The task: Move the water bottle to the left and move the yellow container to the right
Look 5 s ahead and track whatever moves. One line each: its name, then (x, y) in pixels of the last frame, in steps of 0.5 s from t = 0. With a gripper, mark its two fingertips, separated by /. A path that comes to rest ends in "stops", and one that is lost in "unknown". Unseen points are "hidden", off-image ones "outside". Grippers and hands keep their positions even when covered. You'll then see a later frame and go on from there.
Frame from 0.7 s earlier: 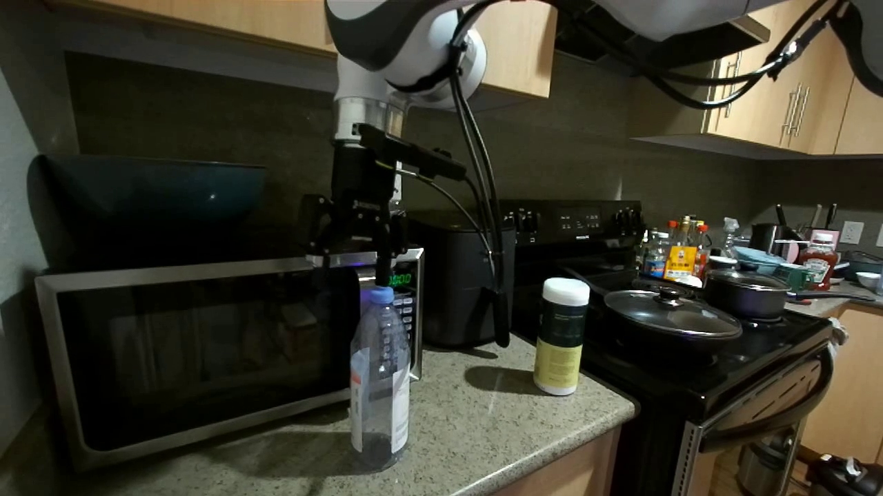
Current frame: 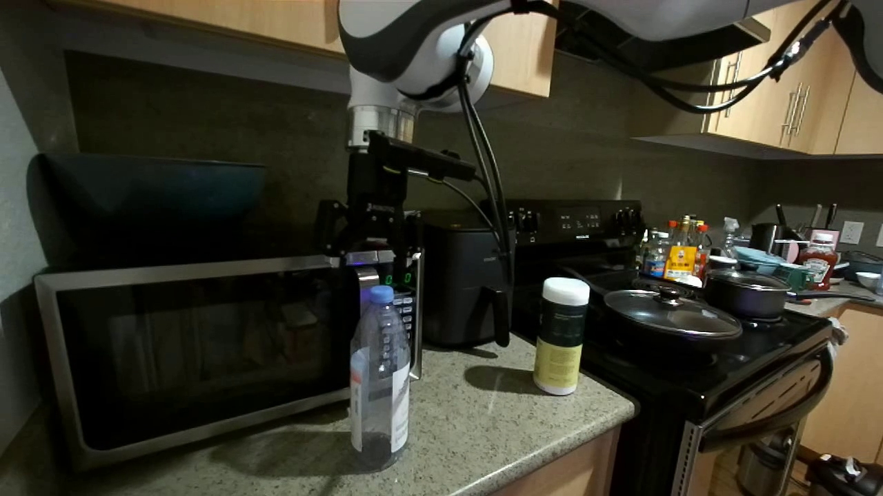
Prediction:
clear water bottle with blue cap: (379, 382) (377, 383) (374, 384) (386, 385) (425, 386) (442, 374) (445, 372) (457, 367) (475, 359) (491, 355) (495, 354)
black robot gripper: (335, 278)/(400, 284) (346, 290)/(396, 294) (356, 302)/(393, 303) (375, 309)/(402, 309) (410, 306)/(435, 306) (432, 301)/(459, 301) (436, 299)/(464, 299) (447, 297)/(474, 297) (464, 292)/(490, 292) (478, 292)/(504, 292) (483, 292)/(512, 293)

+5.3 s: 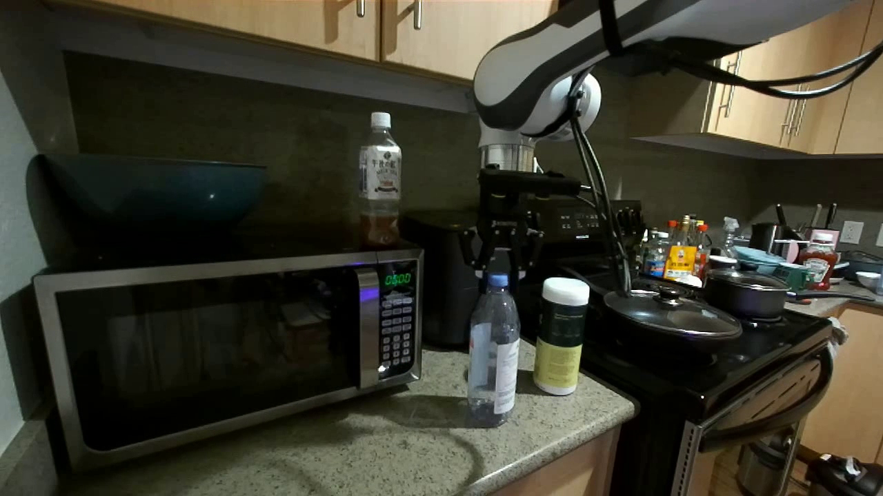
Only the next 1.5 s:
black robot gripper: (481, 291)/(515, 292) (472, 271)/(515, 273) (463, 251)/(516, 255) (454, 233)/(516, 237)

